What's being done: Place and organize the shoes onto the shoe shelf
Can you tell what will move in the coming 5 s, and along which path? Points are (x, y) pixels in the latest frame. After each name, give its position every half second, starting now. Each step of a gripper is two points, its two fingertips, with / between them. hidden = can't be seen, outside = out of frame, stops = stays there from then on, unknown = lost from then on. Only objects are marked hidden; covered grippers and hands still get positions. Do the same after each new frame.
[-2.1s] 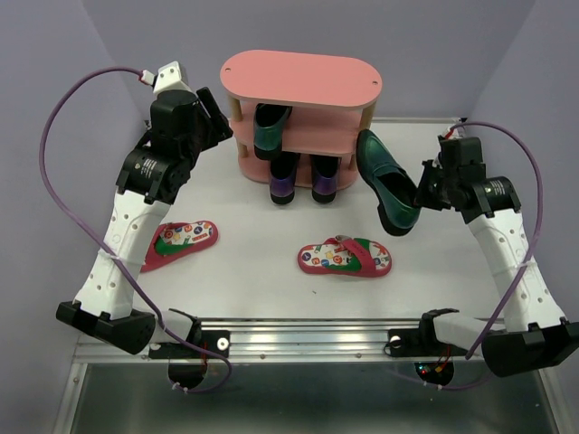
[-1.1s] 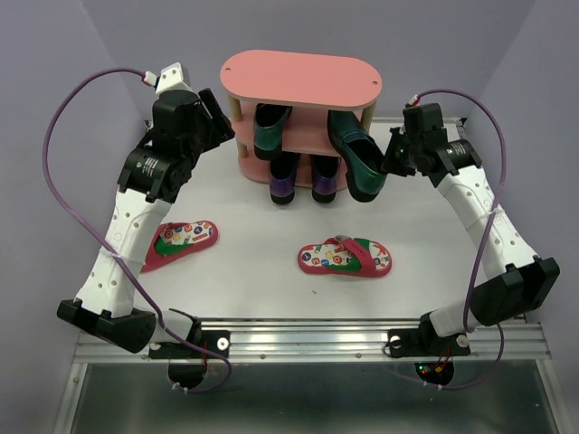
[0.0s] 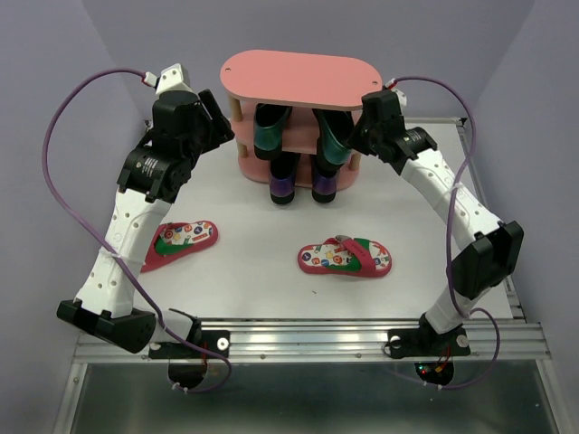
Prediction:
green loafer: (330, 124) (322, 118) (322, 117) (325, 105) (325, 106) (325, 106) (326, 111) (326, 114) (323, 118) stops
robot's left gripper: (205, 131)/(228, 122) (206, 134)/(228, 125) (206, 134)/(229, 125) (206, 135)/(229, 126) (207, 135)/(229, 126) (207, 138)/(229, 129) (206, 140)/(229, 132) (206, 142)/(229, 133) (206, 142)/(228, 133) (206, 144)/(228, 135) (202, 184)/(224, 177)
robot's right gripper: (349, 138)/(350, 138) (341, 133)/(341, 133) (340, 131)/(341, 132) (342, 125)/(343, 125) (342, 126)/(343, 126) (341, 127)/(342, 127) (343, 129)/(344, 130) (344, 132)/(344, 132) (337, 130)/(344, 134) (321, 118)/(350, 132) (357, 164)/(389, 175)

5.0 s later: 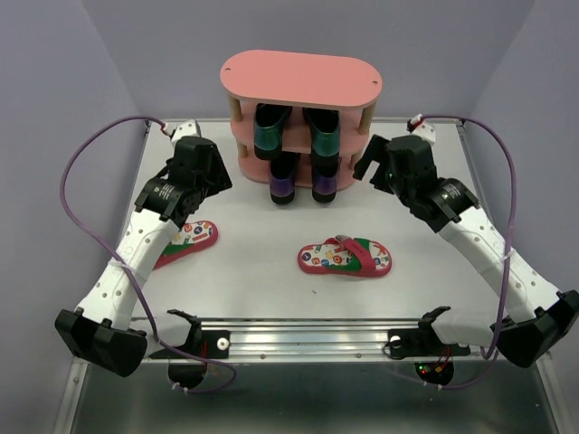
pink patterned sandal: (345, 257) (345, 257) (345, 257) (327, 253) (322, 250) stops
robot's left gripper: (202, 184)/(224, 177) (204, 198)/(225, 191) (206, 198)/(227, 192) (211, 199)/(231, 193) (254, 221)/(273, 224) (290, 234)/(303, 242) (311, 232)/(327, 247) (313, 231)/(326, 245) (319, 232)/(319, 232) (313, 234)/(313, 234) (298, 248)/(315, 255)
robot's right gripper: (357, 164)/(389, 176) (353, 241)/(383, 249) (346, 253)/(366, 256) (333, 247)/(343, 245) (325, 238)/(350, 228) (373, 214)/(404, 217) (384, 212)/(415, 220) stops

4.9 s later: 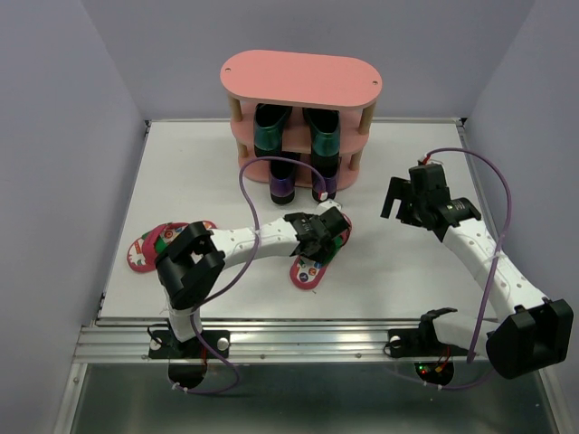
pink patterned sandal: (320, 250) (320, 250) (320, 249) (319, 237) (312, 188) (299, 130) (285, 89) (272, 66) (277, 71) (275, 70) (279, 77)
robot's left gripper: (299, 246)/(316, 254) (299, 243)/(314, 250) (308, 241)/(308, 241) (308, 234)/(308, 234) (302, 224)/(302, 224) (270, 126)/(270, 126) (257, 86)/(257, 86) (247, 66)/(247, 66) (253, 68)/(253, 68) (251, 67)/(251, 67) (243, 65)/(258, 59)
robot's right gripper: (385, 211)/(417, 218) (385, 211)/(417, 218) (386, 210)/(417, 218) (386, 210)/(417, 218) (400, 202)/(432, 213) (410, 193)/(443, 207) stops

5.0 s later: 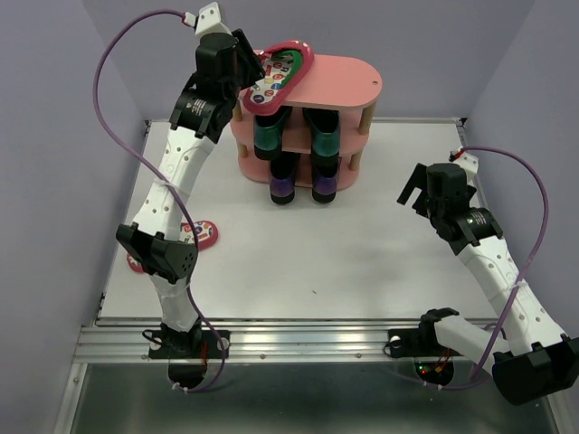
pink patterned sandal: (171, 245) (171, 245) (171, 245) (171, 245) (171, 245) (170, 243) (179, 239) (233, 244) (248, 252) stops
robot's left gripper: (243, 65)/(258, 59) (212, 70)/(230, 60) (189, 193)/(203, 184) (178, 226)/(193, 211) (174, 227)/(186, 211) (170, 229)/(175, 220) (190, 221)/(190, 221) (243, 234)/(243, 234) (266, 247)/(281, 240) (202, 198)/(215, 184) (190, 195)/(205, 181)
robot's right gripper: (407, 192)/(439, 206) (407, 192)/(439, 206) (404, 192)/(436, 206) (403, 191)/(434, 205) (403, 191)/(435, 205) (403, 191)/(435, 205) (402, 192)/(434, 205) (398, 192)/(429, 205) (380, 206)/(409, 216) (309, 242)/(339, 237) (262, 248)/(289, 237)

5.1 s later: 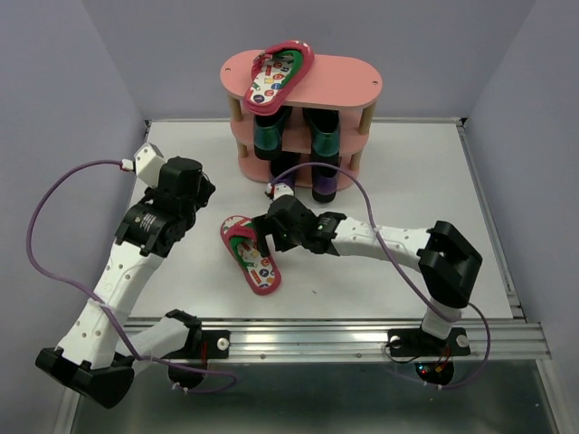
pink patterned sandal: (251, 254) (251, 252) (252, 247) (255, 184) (311, 91) (341, 73) (342, 72) (343, 74) (346, 88) stops
robot's left gripper: (190, 195)/(204, 181) (191, 197)/(205, 183) (186, 194)/(199, 181) (174, 191)/(187, 178) stops
robot's right gripper: (258, 247)/(285, 236) (258, 243)/(261, 242) (261, 235)/(264, 234) (274, 168)/(277, 166) (333, 75)/(337, 75) (361, 64)/(365, 65) (364, 63)/(368, 65) (361, 61)/(371, 65) (355, 64)/(371, 70) (357, 66)/(379, 75) (358, 79)/(381, 87)

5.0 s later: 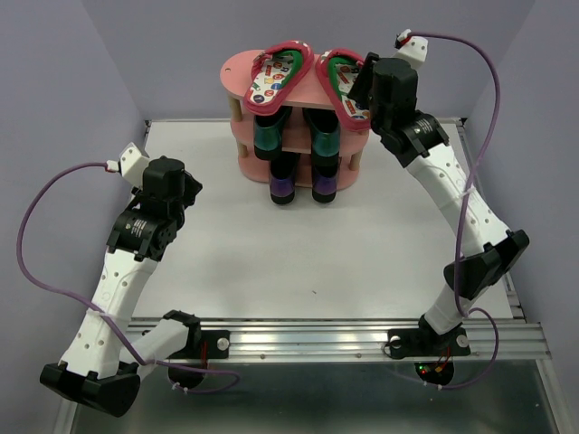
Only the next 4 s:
pink patterned sandal: (346, 88) (347, 87) (345, 84) (337, 79) (334, 77) stops
robot's right gripper: (359, 77)/(381, 85) (369, 85)/(371, 86) (365, 83)/(367, 84) (355, 77)/(356, 78) (348, 77)/(349, 78) (336, 71)/(356, 82) (360, 72)/(394, 87) (401, 148)/(437, 162) (402, 203)/(435, 218)

